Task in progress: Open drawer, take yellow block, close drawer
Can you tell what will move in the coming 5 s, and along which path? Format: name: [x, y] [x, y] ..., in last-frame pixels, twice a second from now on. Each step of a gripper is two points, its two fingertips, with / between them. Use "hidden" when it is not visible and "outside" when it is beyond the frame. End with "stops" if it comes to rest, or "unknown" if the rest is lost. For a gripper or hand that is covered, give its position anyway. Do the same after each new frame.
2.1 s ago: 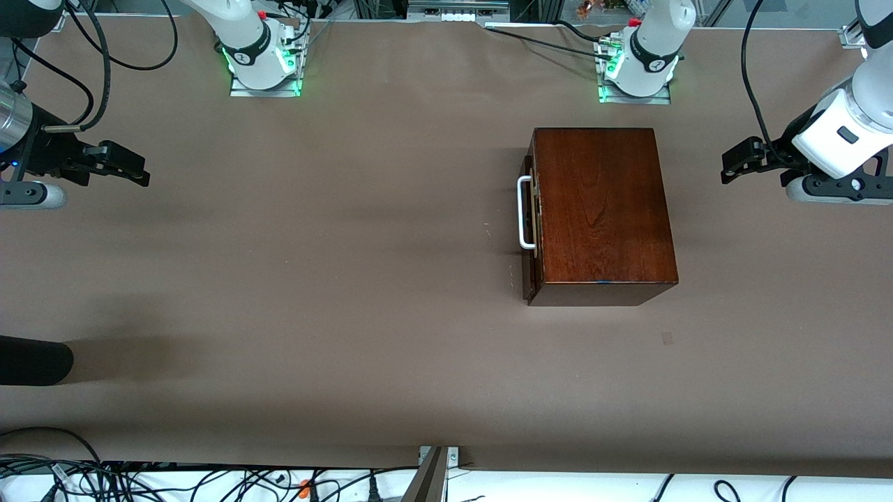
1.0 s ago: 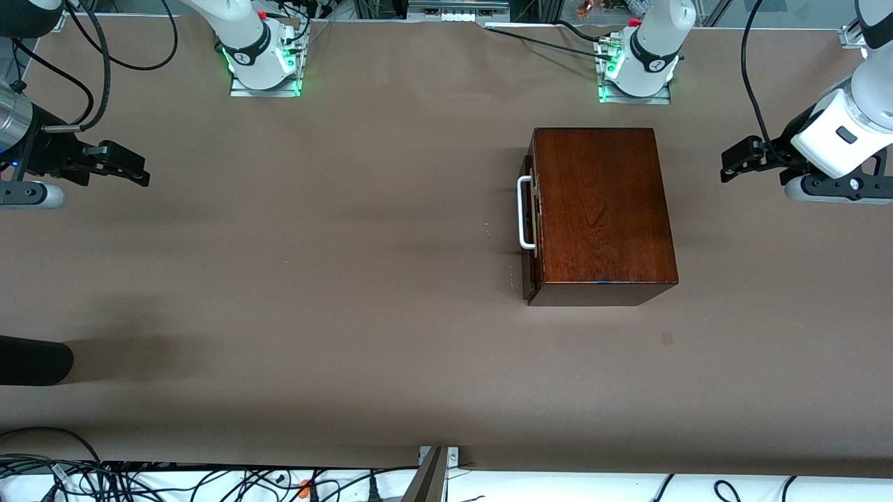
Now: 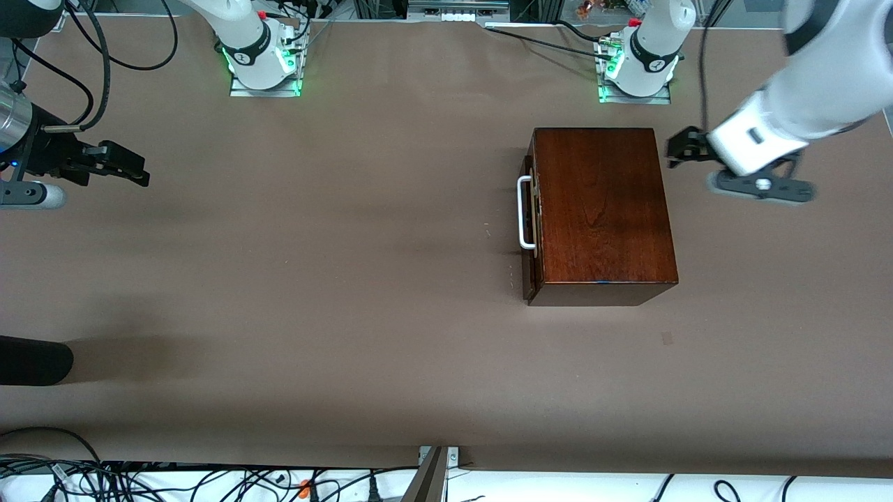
wooden drawer with white handle: [586, 215] [586, 215] [586, 215] [586, 215] [586, 215] [586, 215] [586, 215] [582, 215] [574, 215] [560, 215] [548, 215]
robot's left gripper: [673, 163]/[727, 171] [563, 178]/[612, 189] [501, 181]/[546, 186] [495, 198]/[536, 198] [490, 207]/[530, 207] [487, 209]/[527, 209] [489, 216]/[528, 216] [484, 215]/[522, 215] [465, 217]/[504, 216] [453, 216]/[491, 215] [443, 216]/[482, 215]

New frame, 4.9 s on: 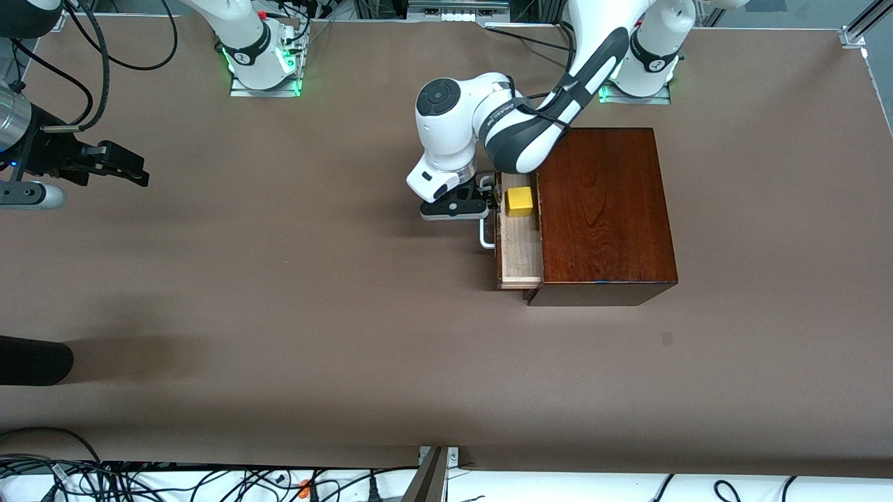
robot's left gripper: [443, 216]/[482, 215] [437, 216]/[476, 215] [439, 212]/[480, 209] [459, 186]/[500, 183] [499, 178]/[546, 179] [616, 182]/[672, 191] [712, 177]/[767, 190] [728, 171]/[783, 176] [734, 174]/[788, 175] [734, 166]/[789, 168] [735, 166]/[790, 168]
robot's right gripper: [89, 180]/[144, 181] [89, 180]/[144, 181] [89, 180]/[144, 181] [89, 180]/[144, 181] [90, 179]/[145, 179] [114, 178]/[168, 175] [275, 155]/[323, 131] [437, 168]/[460, 132] [502, 190]/[507, 156] [508, 208]/[510, 175] [505, 216]/[508, 182]

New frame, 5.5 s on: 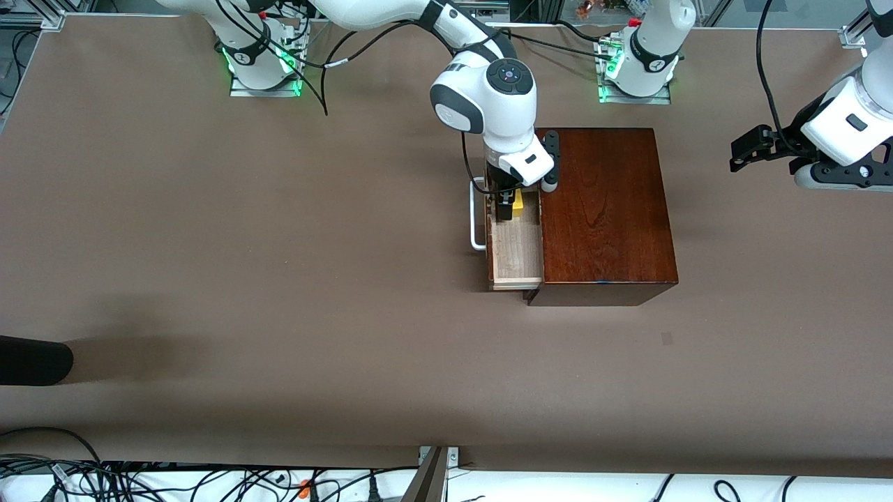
wooden drawer with white handle: [539, 215] [538, 215] [537, 215] [537, 215] [537, 215] [537, 215] [537, 215] [543, 215] [561, 215] [578, 215] [586, 215]
yellow block: [509, 201] [504, 199] [456, 206] [328, 248] [260, 257] [236, 259] [241, 257] stops
robot's left gripper: [734, 166]/[789, 168] [734, 166]/[789, 168] [733, 166]/[788, 168] [727, 164]/[783, 168] [641, 147]/[685, 170] [549, 152]/[571, 195] [467, 168]/[467, 209] [462, 188]/[455, 224] [487, 193]/[481, 230] [524, 209]/[521, 248] [542, 179]/[554, 222]
robot's right gripper: [506, 219]/[508, 189] [505, 214]/[507, 194] [460, 208]/[470, 184] [283, 269]/[306, 247] [210, 271]/[234, 257] [226, 264]/[247, 257] [231, 258]/[252, 256] [206, 262]/[245, 258] [147, 213]/[195, 205] [119, 180]/[171, 172] [112, 182]/[165, 174]

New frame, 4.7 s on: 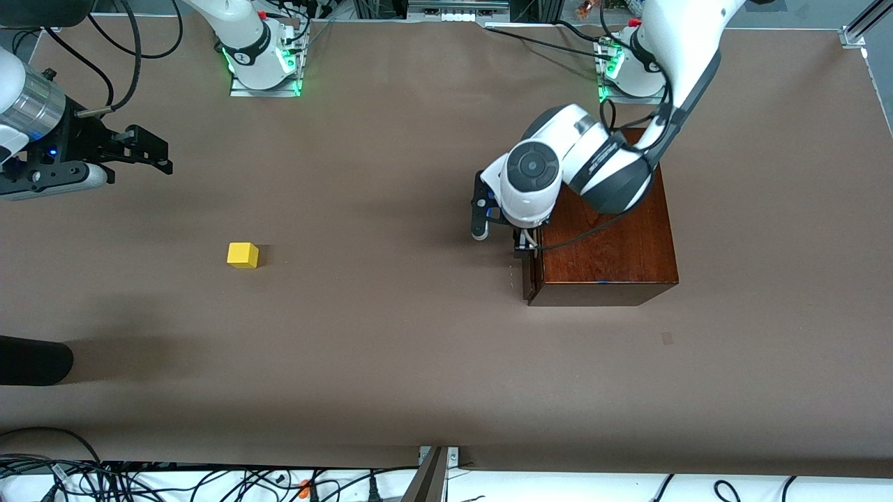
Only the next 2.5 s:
robot's left gripper: [523, 207]/[520, 246] [589, 172]/[614, 213] [667, 178]/[710, 210] [727, 179]/[785, 186] [734, 167]/[791, 171] [742, 172]/[799, 174]
robot's right gripper: [115, 178]/[168, 170] [111, 183]/[164, 175] [106, 183]/[160, 176] [105, 183]/[158, 176] [97, 185]/[150, 180] [103, 173]/[155, 167]

